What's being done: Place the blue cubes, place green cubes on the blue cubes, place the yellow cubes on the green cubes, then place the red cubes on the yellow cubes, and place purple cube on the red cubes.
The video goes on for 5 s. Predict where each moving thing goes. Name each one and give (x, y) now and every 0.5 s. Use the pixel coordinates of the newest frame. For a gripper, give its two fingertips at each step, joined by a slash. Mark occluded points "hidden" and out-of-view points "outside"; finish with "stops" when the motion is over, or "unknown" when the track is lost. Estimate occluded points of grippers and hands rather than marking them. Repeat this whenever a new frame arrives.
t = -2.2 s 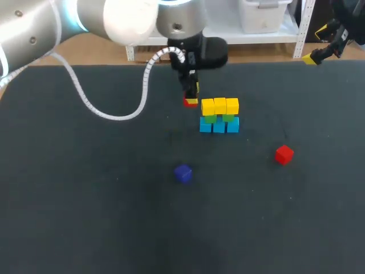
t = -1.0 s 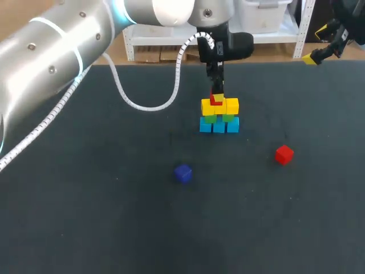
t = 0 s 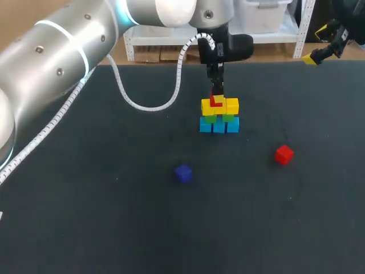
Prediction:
robot's left gripper: (220, 94)/(220, 100) (217, 95)/(217, 101) (219, 95)/(219, 102) (219, 93)/(218, 99) (218, 92)/(218, 99) (219, 88)/(217, 103) (215, 85)/(213, 103) (216, 88)/(215, 97) stops

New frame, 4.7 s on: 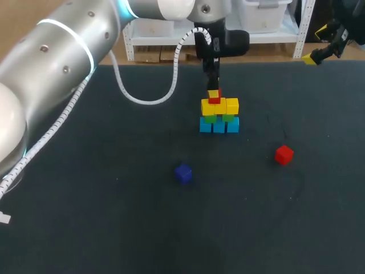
robot's left gripper: (215, 89)/(215, 95) (215, 90)/(215, 97) (216, 89)/(215, 100) (211, 83)/(208, 103) (198, 81)/(197, 105) (198, 83)/(195, 108) (198, 83)/(195, 108) (201, 83)/(199, 108) (202, 81)/(203, 105) (207, 76)/(208, 98) (212, 83)/(212, 103)

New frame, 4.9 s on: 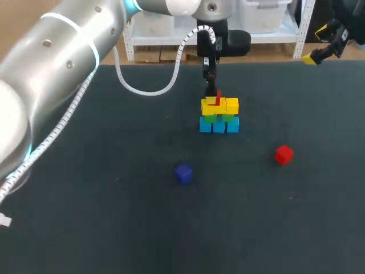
robot's left gripper: (211, 81)/(211, 101) (214, 87)/(214, 107) (214, 93)/(214, 103) (213, 94)/(214, 102) (213, 94)/(213, 101) (213, 93)/(214, 100) (213, 93)/(213, 100) (212, 91)/(213, 102) (214, 91)/(215, 101) (215, 92)/(215, 99) (218, 84)/(218, 100)

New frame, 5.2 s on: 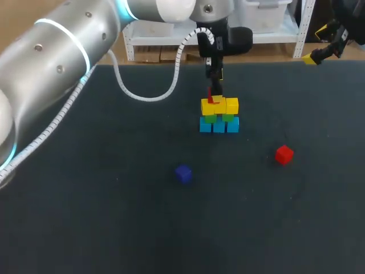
robot's left gripper: (219, 79)/(218, 100) (206, 81)/(205, 104) (177, 91)/(177, 115) (176, 92)/(175, 120) (162, 88)/(169, 115) (143, 82)/(158, 110) (145, 64)/(160, 92) (142, 51)/(160, 77) stops
robot's right gripper: (306, 60)/(319, 37) (306, 60)/(319, 37) (306, 60)/(319, 37) (306, 60)/(319, 37) (306, 60)/(319, 37) (306, 60)/(319, 37) (306, 60)/(319, 37) (306, 60)/(319, 37) (306, 60)/(319, 37) (306, 60)/(319, 37) (300, 69)/(308, 44)

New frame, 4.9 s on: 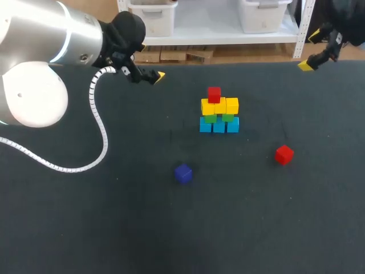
red cube: (284, 155) (284, 155) (284, 155) (284, 155) (284, 155) (284, 155) (283, 152) (285, 135) (284, 107) (263, 87) (248, 86)
robot's right gripper: (303, 66)/(313, 42) (295, 84)/(298, 57) (300, 121)/(292, 93) (294, 144)/(279, 117) (299, 160)/(277, 137) (293, 160)/(277, 143) (290, 158)/(284, 150) (289, 138)/(287, 130) (289, 107)/(288, 99) (267, 92)/(266, 84) (252, 90)/(250, 82)

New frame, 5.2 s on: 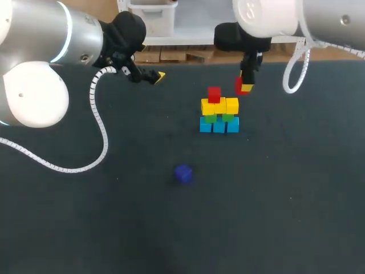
red cube: (242, 86) (236, 88) (231, 90) (228, 90) (227, 92) (226, 92) (226, 92) (226, 92) (225, 92) (212, 102) (203, 108)
robot's right gripper: (246, 90)/(245, 82) (239, 92)/(238, 84) (234, 93)/(234, 86) (231, 94)/(231, 87) (230, 96)/(230, 89) (230, 97)/(229, 90) (230, 98)/(230, 89) (231, 103)/(230, 87) (232, 105)/(230, 85) (231, 100)/(231, 84) (240, 94)/(242, 73)

